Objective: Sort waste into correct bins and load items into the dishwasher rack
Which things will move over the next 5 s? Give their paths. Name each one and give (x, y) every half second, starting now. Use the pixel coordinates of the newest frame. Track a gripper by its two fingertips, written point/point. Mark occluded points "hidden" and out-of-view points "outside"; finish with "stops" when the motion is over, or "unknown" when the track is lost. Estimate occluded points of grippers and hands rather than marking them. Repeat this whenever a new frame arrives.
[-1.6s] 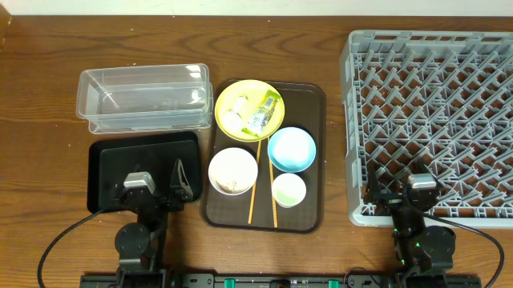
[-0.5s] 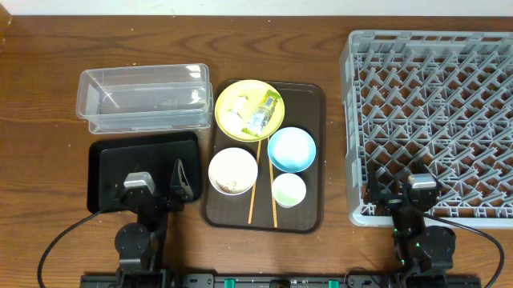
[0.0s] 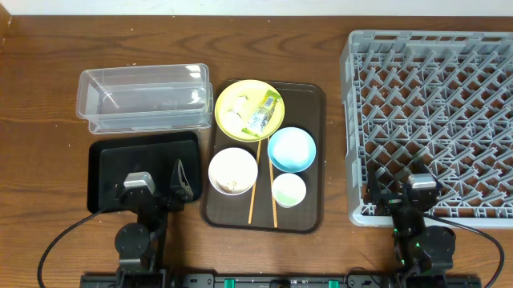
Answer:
yellow-green snack wrapper: (262, 113) (262, 113) (262, 113) (262, 113) (262, 113) (262, 113) (262, 113) (262, 113) (262, 113) hidden (261, 84)
robot's left gripper: (140, 165)/(179, 162) (140, 165)/(179, 162) (143, 168)/(179, 163) (145, 167)/(182, 159) (145, 175)/(184, 162) (155, 134)/(194, 128) (221, 93)/(255, 103) (245, 106)/(275, 118) (249, 120)/(270, 127) (258, 126)/(259, 126) (227, 89)/(229, 90)

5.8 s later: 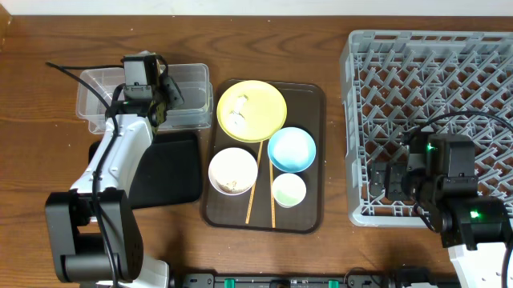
yellow-green snack wrapper: hidden hidden hidden (164, 87) (164, 87) (164, 87) (164, 87) hidden hidden (154, 87) (154, 87)
crumpled white tissue: (236, 114) hidden hidden hidden hidden hidden hidden hidden (185, 107) hidden (185, 107)
robot's left gripper: (157, 93)/(173, 86) (154, 87)/(176, 77) (219, 94)/(244, 97) (224, 114)/(247, 118) (229, 122)/(241, 124) (234, 126)/(235, 126) (223, 95)/(224, 95) (161, 89)/(167, 88) (163, 102)/(182, 100) (226, 147)/(244, 150) (244, 168)/(261, 170)

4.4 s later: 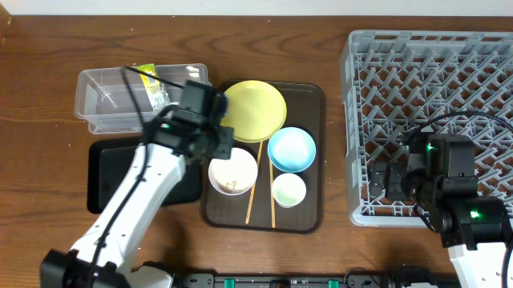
white bowl: (233, 171) (233, 171) (233, 171) (231, 171) (226, 162) (196, 157) (174, 152) (170, 146) (163, 142) stops
leftover rice: (232, 177) (232, 177) (232, 177) (230, 177) (225, 168) (193, 165) (169, 164) (164, 168) (159, 170) stops
robot's left gripper: (216, 141)/(234, 144) (242, 165)/(260, 168) (253, 173)/(263, 174) (256, 175)/(257, 175) (255, 165)/(256, 165) (199, 143)/(200, 143) (180, 142)/(180, 142) (160, 133)/(160, 132) (150, 129)/(150, 128) stops

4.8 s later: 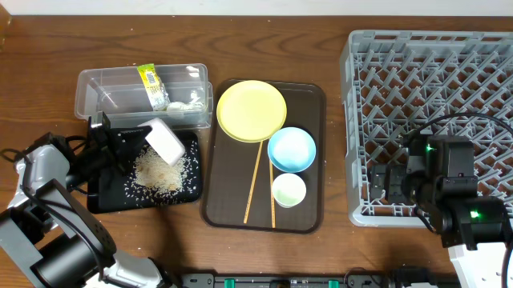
white bowl: (163, 142) (162, 141) (161, 140) (161, 140) (185, 147) (216, 164) (228, 175) (233, 181) stops
pale green cup: (289, 190) (289, 190) (289, 190) (289, 190) (289, 190) (289, 190) (289, 190) (289, 191) (292, 193) (291, 182) (284, 152)
wooden chopstick: (253, 181) (253, 181) (253, 181) (253, 181) (253, 181) (253, 181) (258, 181) (265, 182) stops
robot's left gripper: (150, 129)/(149, 128) (151, 133)/(151, 132) (151, 131)/(151, 131) (151, 131)/(151, 131) (170, 135)/(170, 135) (234, 169)/(235, 169) (238, 174)/(250, 178) (245, 176)/(265, 183) (270, 184)/(288, 195) (281, 189)/(285, 191) (278, 187)/(279, 187)

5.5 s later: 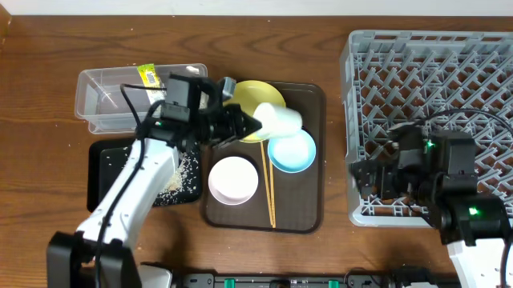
pale green cup: (277, 122) (299, 133) (302, 137) (306, 141) (323, 143) (374, 139) (439, 148) (453, 172) (449, 172) (446, 171) hidden
robot's left gripper: (263, 124)/(264, 123) (289, 143)/(290, 143) (290, 144)/(290, 144) (289, 144)/(290, 143) (261, 149)/(268, 146) (208, 153)/(219, 151) (193, 153)/(205, 152) (193, 154)/(205, 152) (186, 162)/(206, 159) (176, 179)/(199, 175) (177, 180)/(200, 176)
robot's right gripper: (347, 168)/(384, 163) (309, 167)/(327, 148) (305, 158)/(312, 135) (306, 157)/(311, 139) (319, 162)/(333, 153) (371, 151)/(394, 147) (438, 158)/(464, 168) (445, 170)/(469, 182) (428, 157)/(465, 180) (377, 113)/(412, 113) (308, 127)/(329, 120)

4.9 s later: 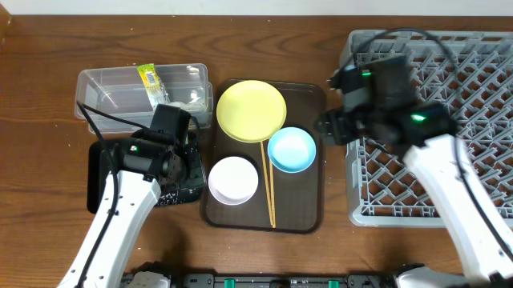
light blue bowl: (292, 150) (292, 150) (292, 150) (333, 90) (371, 52) (402, 47) (403, 50) (406, 47) hidden hidden hidden
robot's right gripper: (313, 125)/(338, 116) (306, 139)/(318, 136) (313, 147)/(313, 147) (349, 89)/(349, 89) (423, 35)/(423, 35) (429, 40)/(429, 40) (422, 50)/(422, 50) (426, 43)/(426, 43) (407, 53)/(407, 53) (396, 73)/(396, 73) (382, 95)/(391, 95)

